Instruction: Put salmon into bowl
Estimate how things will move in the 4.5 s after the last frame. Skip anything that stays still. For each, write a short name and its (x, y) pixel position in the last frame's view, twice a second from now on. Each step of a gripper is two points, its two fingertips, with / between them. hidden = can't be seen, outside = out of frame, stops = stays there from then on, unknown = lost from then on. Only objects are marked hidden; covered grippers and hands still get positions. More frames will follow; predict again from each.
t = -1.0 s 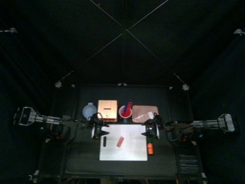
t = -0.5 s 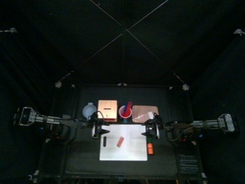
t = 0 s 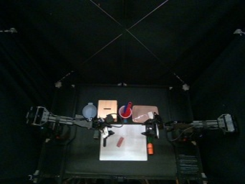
pink salmon piece: (120, 142) (120, 142) (120, 142) (120, 142) (119, 142) (117, 141) (106, 130) (92, 117) (88, 112) (90, 113)
robot's left gripper: (112, 127)/(114, 135) (116, 135)/(120, 142) (119, 137)/(124, 143) (119, 138)/(124, 144) (119, 139)/(124, 144) (118, 139)/(122, 143) (104, 127)/(109, 131) (87, 111)/(92, 113) (89, 107)/(94, 109) (88, 107)/(94, 109)

